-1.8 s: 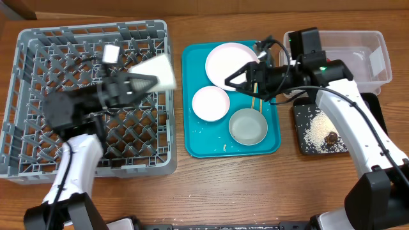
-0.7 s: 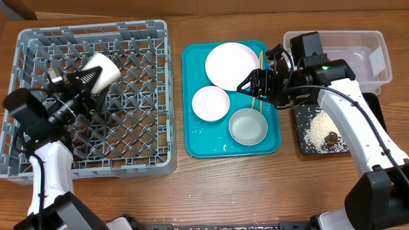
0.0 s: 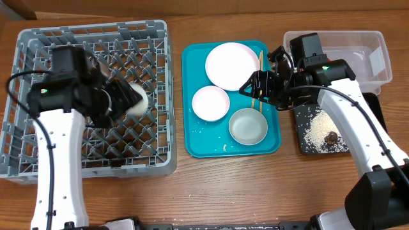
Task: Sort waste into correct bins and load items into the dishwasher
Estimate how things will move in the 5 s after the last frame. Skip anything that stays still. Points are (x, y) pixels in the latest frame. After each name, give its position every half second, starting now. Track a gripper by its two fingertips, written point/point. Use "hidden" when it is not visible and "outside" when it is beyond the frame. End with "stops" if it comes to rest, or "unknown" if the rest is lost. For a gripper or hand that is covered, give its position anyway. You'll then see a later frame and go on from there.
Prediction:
white cup: (133, 100) (152, 139) (151, 149) hidden hidden (153, 153) stops
robot's left gripper: (124, 112)/(140, 100) (140, 143)/(161, 137) (138, 152)/(158, 146) (139, 160)/(162, 152) (134, 156)/(163, 146) (151, 114)/(185, 106) (189, 102)/(219, 100) (229, 124)/(241, 123) (223, 126)/(237, 125) (227, 126)/(233, 126) (229, 126)/(232, 126)
robot's right gripper: (241, 92)/(259, 98) (243, 93)/(263, 100) (243, 94)/(264, 100) (243, 95)/(264, 101) (243, 94)/(264, 101) (246, 87)/(268, 93) (303, 68)/(328, 84) (304, 75)/(330, 91) stops

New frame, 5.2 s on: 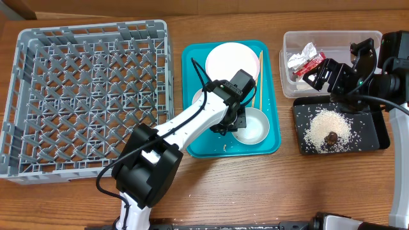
white cup: (153, 153) hidden (153, 153) (153, 153) (153, 153) (153, 153) (153, 153) (152, 155) (147, 158) (144, 160) hidden
grey bowl: (250, 126) (238, 117) (181, 64) (120, 21) (113, 20) (118, 28) (124, 35) (133, 44) (143, 50) (147, 51) (147, 51)
robot's left gripper: (231, 127)/(231, 127) (221, 123)/(221, 123) (159, 74)/(159, 74) (102, 41)/(103, 41) (107, 34)/(107, 34) (109, 36)/(109, 36) (121, 42)/(125, 41) (128, 45)/(145, 47) (156, 36)/(182, 45) (190, 72)/(217, 77) (196, 90)/(219, 95)

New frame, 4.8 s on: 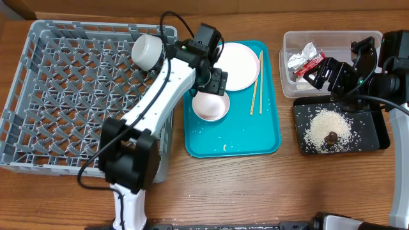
pink bowl: (211, 103) (211, 103) (216, 101) (213, 103) (185, 95) (155, 87) (121, 73) (114, 67) (118, 70) (123, 73) (133, 78)
robot's left gripper: (196, 85)/(221, 89) (194, 94)/(210, 98) (201, 98)/(201, 98) (196, 97)/(196, 97) (160, 94)/(160, 94) (130, 96)/(130, 96) (98, 79)/(98, 79) (111, 74)/(111, 74) (113, 72)/(113, 72) (117, 76)/(117, 76) (126, 94)/(133, 94)

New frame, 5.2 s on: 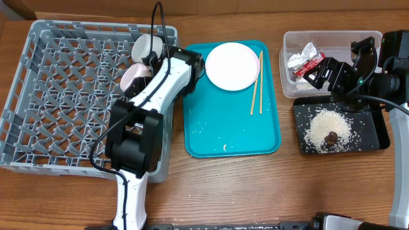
pink plate: (232, 66) (232, 66) (232, 66) (232, 66) (232, 66) (232, 66) (220, 64) (207, 61) (161, 54) (116, 47) (92, 45)
wooden chopstick: (256, 84) (256, 84) (256, 84) (256, 84) (256, 84) (256, 84) (260, 85) (264, 87) stops
robot's left gripper: (126, 95)/(143, 96) (151, 70)/(183, 75) (194, 45)/(225, 46) (207, 71)/(224, 65) (206, 75)/(218, 70) (209, 84)/(213, 82) (204, 83)/(204, 83) (177, 52)/(178, 52) (126, 17)/(126, 17) (67, 20)/(67, 20) (71, 28)/(71, 28)

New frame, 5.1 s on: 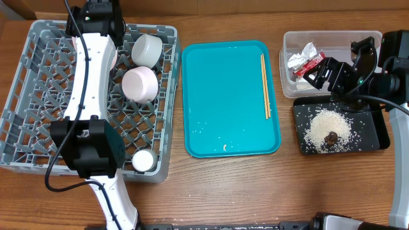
pink plate: (95, 46) (101, 49) (105, 50) hidden (105, 49) stops
robot's left gripper: (74, 29)/(74, 29) (82, 37)/(95, 43) (84, 35)/(118, 44) (181, 16)/(214, 26) (235, 67)/(260, 65) (247, 88)/(269, 86) (248, 89)/(266, 88) (249, 90)/(265, 91) (249, 91)/(265, 91) (249, 91)/(266, 92) (250, 94)/(265, 95)

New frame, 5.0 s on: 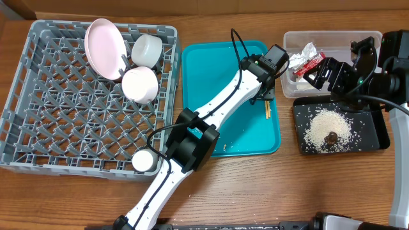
robot's left gripper: (250, 94)/(265, 94) (248, 95)/(265, 96) (245, 99)/(263, 100) (249, 99)/(267, 100) (251, 99)/(269, 100) (250, 100)/(268, 100) (247, 105)/(265, 105) (243, 108)/(262, 109) (241, 99)/(258, 99) (249, 95)/(267, 95) (250, 93)/(268, 92)

